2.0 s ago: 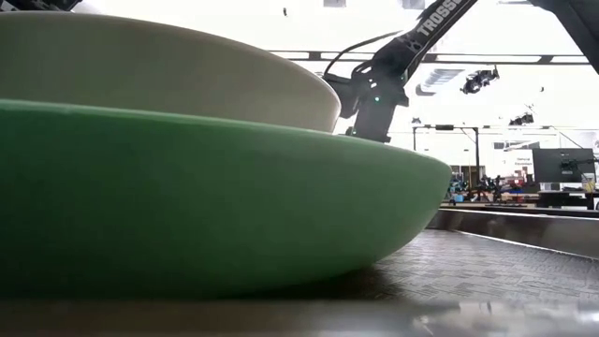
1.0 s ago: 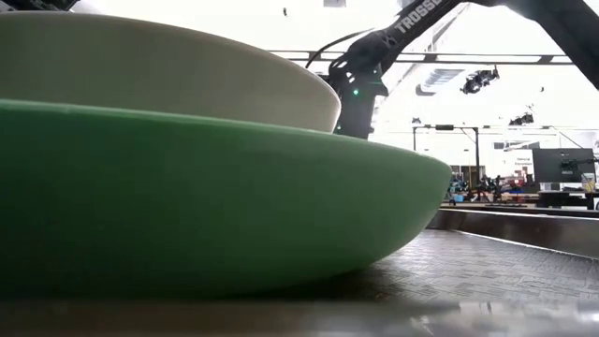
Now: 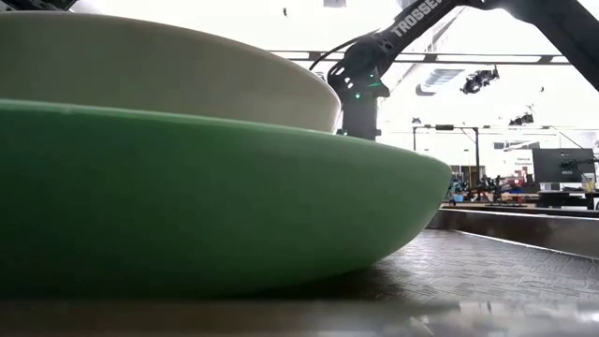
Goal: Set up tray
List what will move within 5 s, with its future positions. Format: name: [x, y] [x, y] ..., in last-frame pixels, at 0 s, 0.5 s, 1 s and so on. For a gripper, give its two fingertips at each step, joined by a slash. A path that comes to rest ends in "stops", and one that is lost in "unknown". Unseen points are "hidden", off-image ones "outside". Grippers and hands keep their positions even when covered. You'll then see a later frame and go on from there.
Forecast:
red folded cloth napkin: hidden [384, 212] [384, 212] [384, 212] [385, 209] [383, 204] [381, 202] [390, 199] [399, 197] [412, 192] [421, 189]
robot's right gripper: [357, 225]/[368, 224] [364, 226]/[374, 225] [362, 226]/[367, 225] [362, 226]/[363, 226] [368, 226]/[368, 226] [358, 202]/[358, 202] [367, 194]/[367, 194] [373, 191]/[373, 191] [379, 171]/[379, 171] [389, 158]/[389, 158] [391, 157]/[391, 157]

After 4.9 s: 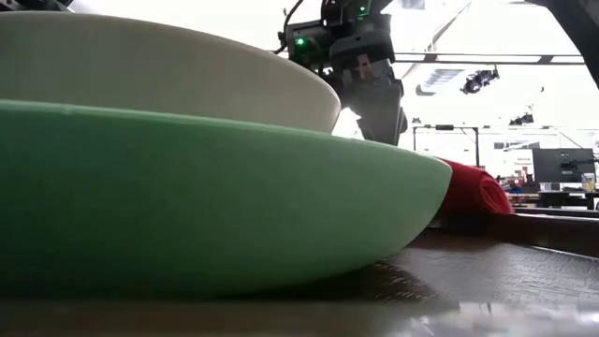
red folded cloth napkin: [419, 189] [426, 188] [442, 187] [459, 182] [475, 176] [482, 174] [484, 173] [487, 173] [487, 178] [487, 181] [488, 185]
robot's left gripper: [125, 61]/[116, 55] [124, 60]/[113, 54] [122, 59]/[111, 53] [119, 57]/[106, 49] [116, 55]/[102, 47] [116, 55]/[102, 47] [116, 56]/[102, 48] [116, 57]/[102, 49] [115, 56]/[100, 48] [115, 56]/[100, 48] [109, 52]/[92, 44]
robot's right gripper: [391, 157]/[391, 157] [395, 155]/[395, 155] [403, 147]/[403, 147] [425, 137]/[425, 137] [445, 128]/[445, 128] [442, 127]/[442, 127] [440, 125]/[440, 125] [424, 118]/[424, 118] [434, 133]/[434, 133] [429, 137]/[429, 137] [426, 147]/[426, 147]

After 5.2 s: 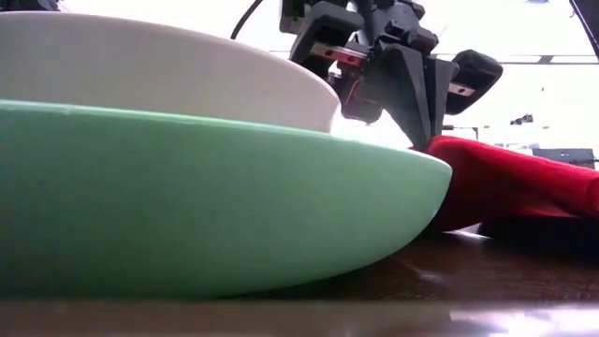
red folded cloth napkin: [489, 186] [494, 180] [492, 182] [510, 222] [510, 233] [510, 236] [507, 243] stops
robot's right gripper: [426, 147]/[426, 147] [428, 132]/[428, 132] [419, 130]/[419, 130] [432, 183]/[432, 183] [421, 191]/[421, 191] [410, 189]/[410, 189] [401, 191]/[401, 191] [408, 193]/[409, 193] [414, 197]/[426, 196] [404, 196]/[438, 196] [412, 190]/[449, 190]

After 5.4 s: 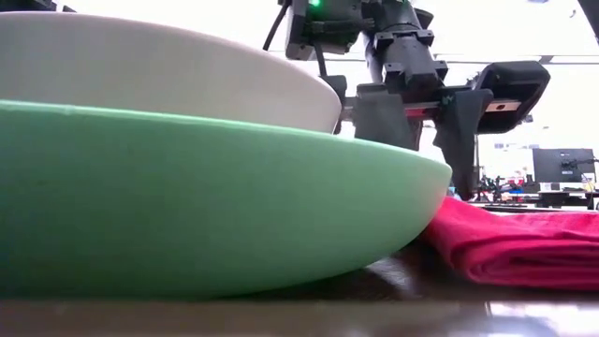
robot's left gripper: [102, 44]/[82, 35] [102, 44]/[83, 36] [102, 44]/[83, 35] [103, 44]/[83, 35] [102, 46]/[83, 38] [106, 49]/[88, 41] [109, 52]/[92, 45] stops
robot's right gripper: [417, 195]/[453, 193] [404, 159]/[434, 159] [419, 136]/[441, 136] [421, 130]/[439, 130] [423, 134]/[438, 133] [440, 133]/[454, 131] [464, 126]/[478, 123] [468, 96]/[484, 95] [476, 85]/[492, 85] [488, 78]/[503, 79] [513, 65]/[529, 66]

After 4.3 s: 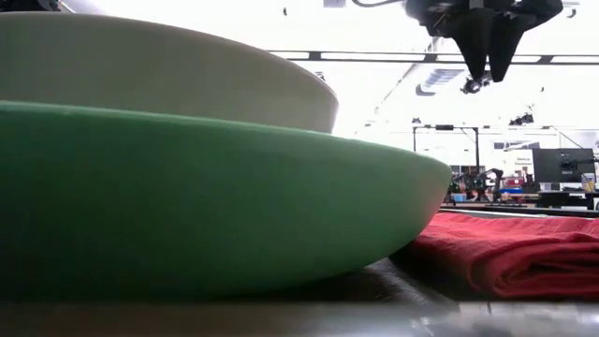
robot's right gripper: [483, 81]/[498, 81] [502, 70]/[518, 71] [536, 55]/[553, 56] [579, 37]/[597, 39] outside outside outside outside outside outside outside

